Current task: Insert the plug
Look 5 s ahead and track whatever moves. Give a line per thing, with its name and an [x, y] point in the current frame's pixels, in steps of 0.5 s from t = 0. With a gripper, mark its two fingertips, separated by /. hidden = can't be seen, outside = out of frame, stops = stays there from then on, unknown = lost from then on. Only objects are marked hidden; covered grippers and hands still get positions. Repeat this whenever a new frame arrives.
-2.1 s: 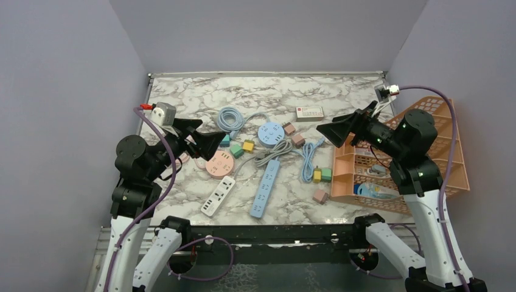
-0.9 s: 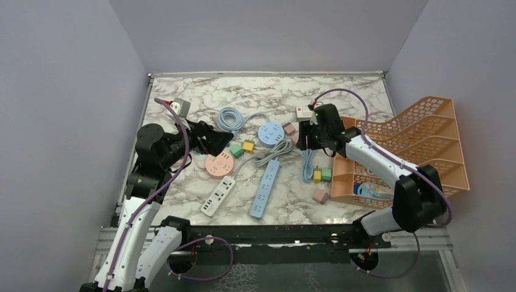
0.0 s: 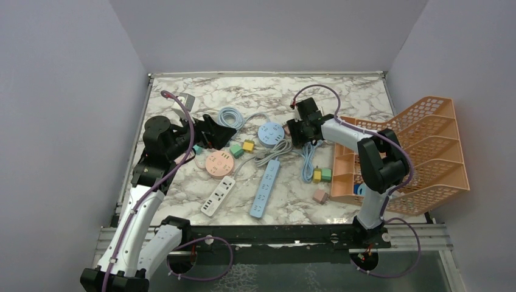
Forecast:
pink plug adapter: hidden hidden [275, 144] [253, 162] [248, 168] hidden hidden hidden hidden hidden hidden
robot's left gripper: [218, 124]/[236, 129] [210, 130]/[230, 130] [229, 155]/[243, 148] [238, 169]/[250, 160] [248, 168]/[253, 163] [248, 162]/[251, 160] [230, 147]/[235, 149] [215, 155]/[219, 160] [210, 153]/[214, 157] stops
robot's right gripper: [294, 143]/[305, 139] [295, 140]/[304, 137] [270, 152]/[278, 148] [251, 164]/[256, 158] [248, 170]/[252, 162] [246, 165]/[257, 152] [262, 145]/[279, 140] [272, 148]/[291, 145] [275, 145]/[295, 142] stops

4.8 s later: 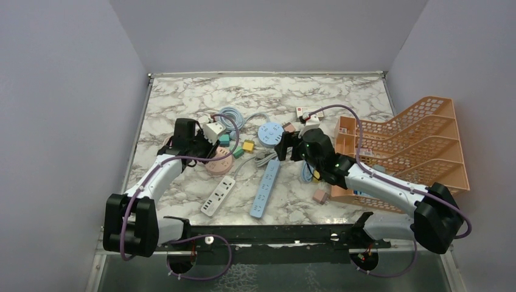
robot's left gripper: [211, 150]/[215, 153] [212, 148]/[216, 151] [210, 150]/[214, 153] [218, 152]/[221, 156] [215, 148]/[222, 156] [214, 153]/[219, 158] [215, 154]/[217, 157] [215, 156]/[218, 160] [217, 152]/[221, 157] [213, 138]/[224, 155] [192, 133]/[214, 133]
robot's right gripper: [276, 146]/[296, 143] [277, 146]/[297, 142] [277, 146]/[297, 141] [276, 144]/[295, 139] [275, 143]/[295, 138] [275, 143]/[295, 138] [276, 142]/[295, 138] [276, 142]/[296, 138] [277, 140]/[296, 135] stops

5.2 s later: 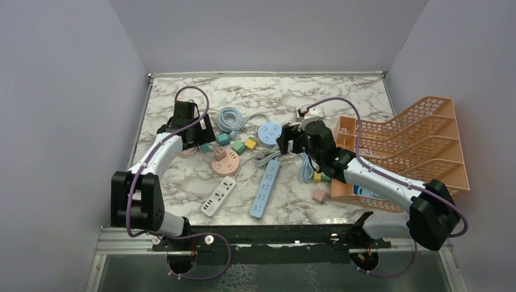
teal plug adapter: [206, 148] [206, 148] [205, 148] [213, 134] [234, 102] [244, 103] [246, 113] [246, 119] [244, 112] [244, 89] [243, 86]
robot's left gripper: [193, 144]/[213, 138] [199, 149]/[207, 144] [201, 146]/[207, 142] [204, 140]/[209, 137] [233, 104]/[237, 102] [242, 101]/[244, 102] [245, 112]/[246, 116] [246, 119]/[246, 123] [245, 108]/[247, 124] [240, 90]/[246, 91] [241, 85]/[242, 82]
robot's right gripper: [278, 139]/[298, 134] [279, 139]/[298, 135] [279, 139]/[298, 135] [277, 140]/[295, 135] [248, 116]/[263, 113] [242, 105]/[249, 103] [247, 108]/[250, 99] [244, 120]/[244, 114] [244, 110]/[244, 106] [247, 84]/[248, 83] [243, 81]/[244, 81]

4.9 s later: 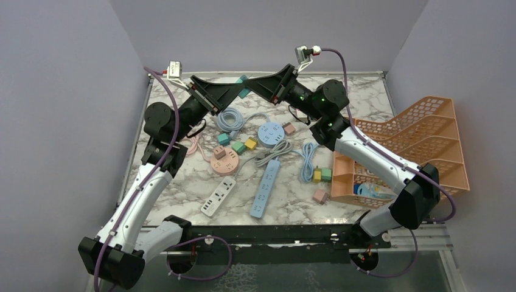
teal plug adapter: [243, 86] [243, 84] [242, 88] [241, 119] [233, 147] [229, 157] stops
robot's left gripper: [241, 87]/[243, 83] [243, 84]/[244, 82] [246, 88]/[248, 87] [241, 119]/[245, 120] [228, 148]/[233, 151] [229, 154]/[233, 157] [227, 158]/[231, 161] stops
robot's right gripper: [243, 82]/[244, 82] [244, 78]/[244, 79] [244, 79]/[246, 83] [271, 100]/[285, 99] [284, 117]/[304, 115] [288, 121]/[309, 119] [292, 119]/[313, 118] [295, 118]/[316, 118] stops

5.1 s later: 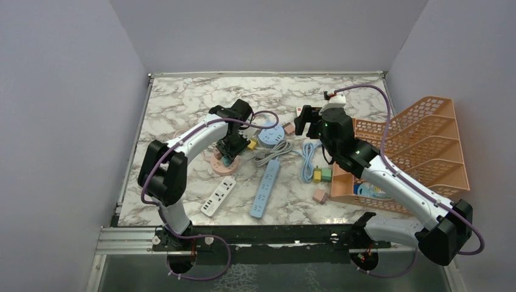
robot's left gripper: [228, 158]/[231, 162] [227, 157]/[231, 161] [226, 160]/[230, 164] [227, 158]/[231, 162] [226, 161]/[230, 165] [227, 163]/[230, 167] [226, 164]/[230, 167] [232, 146]/[242, 153] [217, 113]/[233, 116] [196, 111]/[214, 107] [195, 112]/[214, 108]
robot's right gripper: [296, 119]/[317, 119] [296, 120]/[317, 121] [297, 122]/[318, 122] [297, 122]/[318, 122] [297, 122]/[317, 122] [297, 122]/[318, 122] [297, 122]/[318, 122] [297, 121]/[318, 122] [269, 127]/[287, 124] [246, 141]/[262, 141] [248, 142]/[263, 147]

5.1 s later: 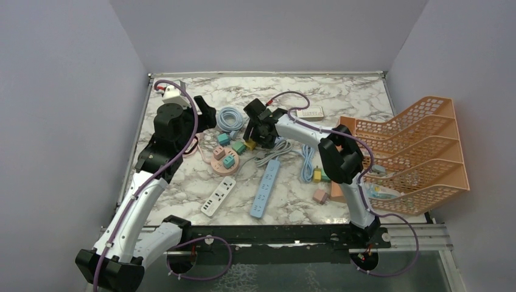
yellow plug adapter: [251, 144] [251, 143] [252, 132] [254, 97] [257, 92] [260, 87] [265, 97] [270, 108] [270, 111] [269, 97] [268, 89]
robot's left gripper: [195, 112]/[214, 109] [195, 113]/[214, 109] [201, 113]/[220, 110] [238, 104]/[251, 102] [254, 95]/[258, 95] [255, 95]/[257, 95] [260, 100]/[261, 102] [266, 111]/[267, 114] [267, 110]/[269, 116] [265, 98]/[269, 101] [269, 94]/[271, 95]
robot's right gripper: [248, 141]/[263, 147] [249, 142]/[257, 145] [247, 133]/[253, 135] [249, 93]/[253, 94] [252, 89]/[254, 89] [253, 92]/[253, 91] [262, 96]/[262, 95] [273, 106]/[272, 99] [271, 112]/[271, 109] [270, 97]/[270, 95] [269, 92]/[268, 90]

